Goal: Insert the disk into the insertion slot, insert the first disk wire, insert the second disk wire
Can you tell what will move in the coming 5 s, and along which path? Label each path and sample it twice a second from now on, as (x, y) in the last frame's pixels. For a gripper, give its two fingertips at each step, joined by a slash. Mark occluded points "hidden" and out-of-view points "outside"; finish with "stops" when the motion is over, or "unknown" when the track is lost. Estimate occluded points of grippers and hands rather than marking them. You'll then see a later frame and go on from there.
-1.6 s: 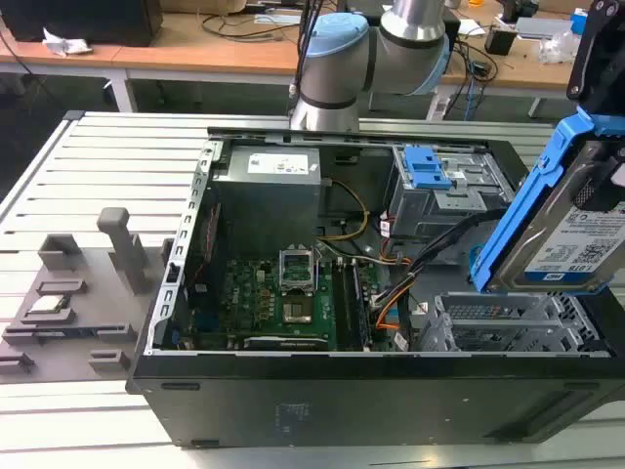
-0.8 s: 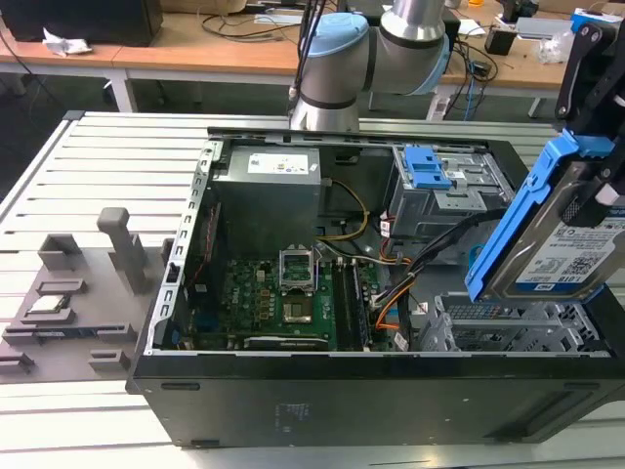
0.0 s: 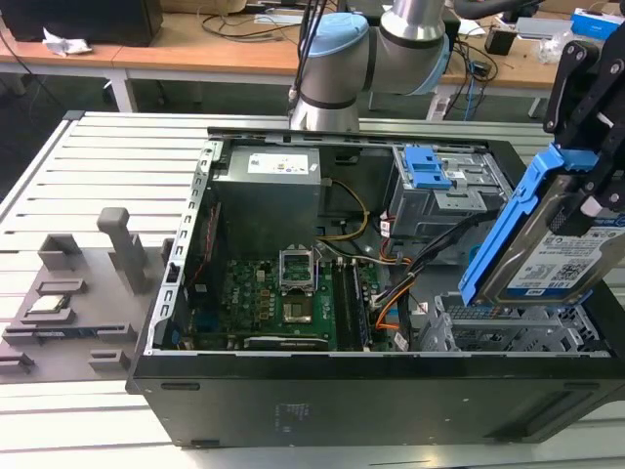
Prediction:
hard disk in blue caddy: (554, 235) (550, 240) (546, 244) (542, 248) (537, 253) (533, 251) (530, 252) (524, 259) (518, 269) (515, 273) (512, 277)
black two-finger gripper: (564, 233)/(562, 223) (560, 238)/(558, 228) (556, 243)/(554, 233) (553, 247)/(551, 237) (547, 253)/(545, 243) (542, 251)/(540, 241) (539, 253)/(537, 243) (533, 260)/(531, 250) (525, 269)/(523, 259) (522, 273)/(520, 263) (520, 277)/(518, 268)

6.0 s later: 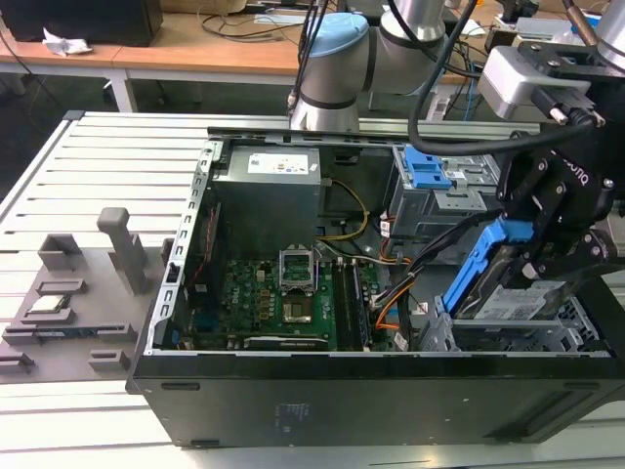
hard disk in blue caddy: (507, 286) (485, 328) (476, 347) stops
black two-finger gripper: (514, 286)/(512, 277) (513, 285)/(506, 270) (510, 280)/(504, 268) (507, 276)/(505, 269) (508, 275)/(506, 270) (509, 275)/(507, 270) (510, 274)/(508, 269) (513, 272)/(510, 267) (517, 266)/(514, 261) stops

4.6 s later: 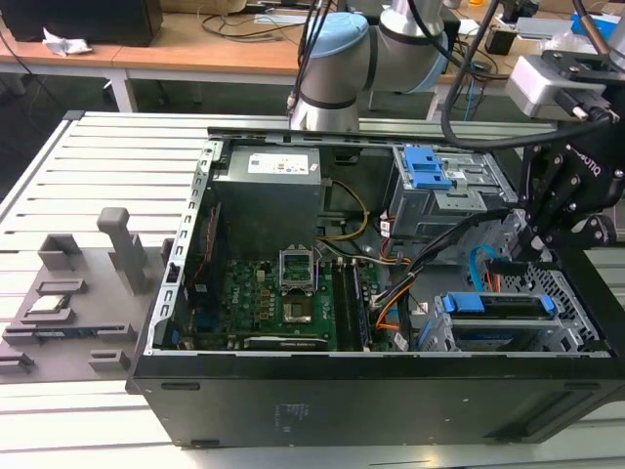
black two-finger gripper: (522, 260)/(519, 255) (521, 264)/(518, 259) (522, 266)/(518, 259) (525, 269)/(518, 255) (527, 272)/(516, 251) (523, 273)/(515, 258) (519, 275)/(513, 264) (515, 277)/(512, 271) (518, 286)/(515, 280) (521, 293)/(518, 287) (522, 298)/(520, 292)

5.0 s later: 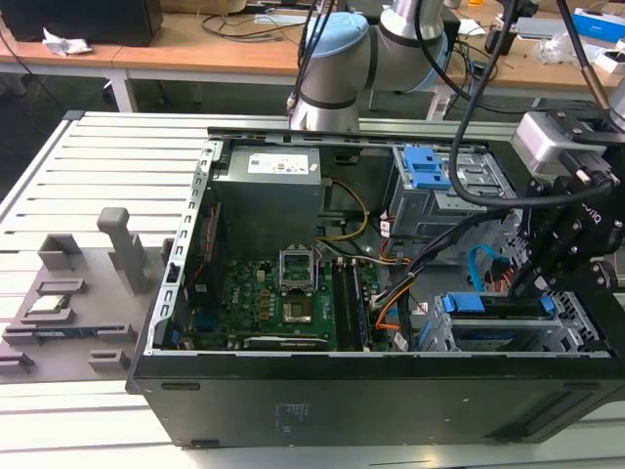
black two-finger gripper: (522, 298)/(520, 292) (523, 299)/(520, 293) (523, 300)/(520, 294) (523, 301)/(520, 295) (524, 302)/(521, 296) (525, 303)/(522, 297) (525, 305)/(522, 300) (531, 297)/(528, 290) (537, 286)/(534, 279) (542, 279)/(539, 272) (546, 272)/(543, 266)

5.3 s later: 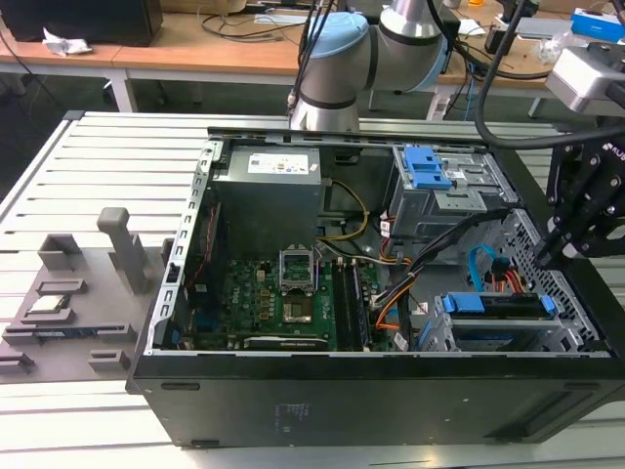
black two-finger gripper: (549, 268)/(546, 262) (554, 274)/(541, 252) (517, 275)/(509, 254) (502, 279)/(496, 260) (501, 280)/(496, 264) (500, 280)/(496, 268) (499, 280)/(495, 272) (499, 283)/(496, 276) (501, 287)/(498, 280) (502, 291)/(499, 284) (504, 295)/(501, 289)

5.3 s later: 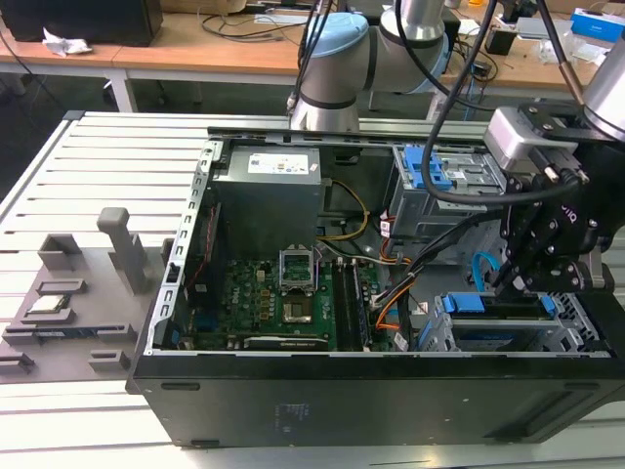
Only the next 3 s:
black two-finger gripper: (505, 297)/(502, 291) (505, 299)/(502, 293) (504, 301)/(502, 295) (503, 303)/(500, 297) (504, 305)/(499, 293) (511, 291)/(506, 281) (517, 277)/(513, 270)

